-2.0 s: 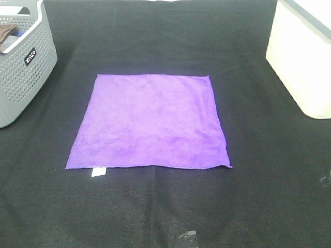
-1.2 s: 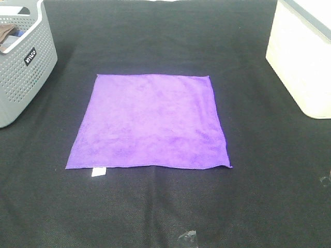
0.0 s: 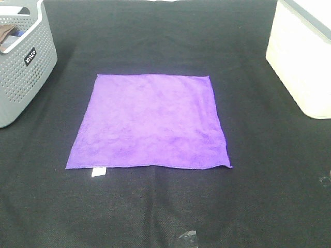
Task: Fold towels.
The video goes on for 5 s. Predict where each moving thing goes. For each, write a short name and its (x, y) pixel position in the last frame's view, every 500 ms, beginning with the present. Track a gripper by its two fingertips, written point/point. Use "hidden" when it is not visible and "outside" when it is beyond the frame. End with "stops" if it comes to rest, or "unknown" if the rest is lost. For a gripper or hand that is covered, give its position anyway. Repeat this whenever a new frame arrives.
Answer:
left gripper: outside outside outside outside outside outside (43, 121)/(3, 131) (67, 134)/(29, 142) (92, 147)/(54, 154) stops
right gripper: outside outside outside outside outside outside (252, 109)/(295, 128) (238, 126)/(278, 145) (224, 144)/(261, 162) (217, 134)/(249, 154) (213, 129)/(244, 149)

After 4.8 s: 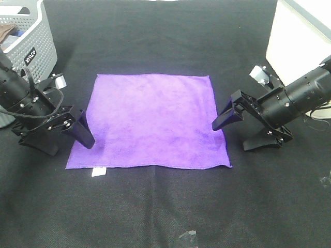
purple towel: (151, 122) (151, 122) (151, 122) (152, 121) (150, 124) (147, 127) (141, 128) (145, 118) (148, 109) stops
left gripper: (92, 147)/(54, 154) (93, 149)/(56, 154) (103, 153)/(79, 156) (114, 157)/(103, 157) (105, 164)/(99, 164) (94, 168)/(89, 168) (79, 158)/(74, 159) (88, 132)/(83, 132) (97, 106)/(93, 106) (102, 98)/(99, 98) (100, 101)/(82, 98)
right gripper: (214, 129)/(245, 149) (213, 129)/(244, 149) (194, 138)/(221, 149) (175, 147)/(197, 149) (184, 154)/(197, 153) (194, 156)/(199, 155) (194, 143)/(200, 142) (191, 120)/(195, 119) (187, 98)/(191, 97) (184, 93)/(188, 92) (185, 89)/(201, 87)

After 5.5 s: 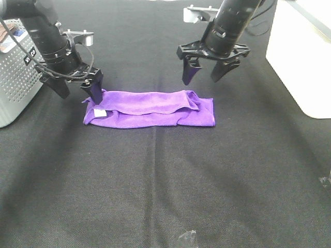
purple towel: (150, 110) (150, 110) (150, 110) (150, 110) (152, 110) (142, 104) (126, 94) (150, 102) (162, 106) (165, 107) (165, 107)
left gripper: (98, 103)/(66, 97) (98, 98)/(69, 103) (99, 99)/(72, 109) (104, 100)/(77, 111) (114, 108)/(97, 111) (108, 98)/(98, 97) (89, 74)/(85, 73) (139, 87)/(135, 87) (184, 91)/(166, 90) (196, 76)/(171, 78) (138, 53)/(110, 50)
right gripper: (186, 85)/(214, 81) (190, 92)/(219, 88) (190, 92)/(219, 89) (190, 92)/(219, 89) (191, 81)/(220, 79) (192, 68)/(223, 66) (194, 55)/(227, 54) outside outside outside outside

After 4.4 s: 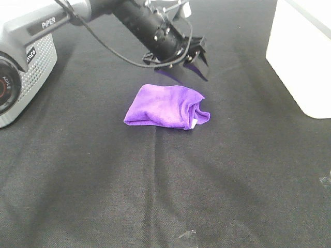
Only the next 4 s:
left gripper: (207, 81)/(183, 84) (150, 57)/(122, 56) (108, 40)/(78, 36) outside outside outside outside outside outside

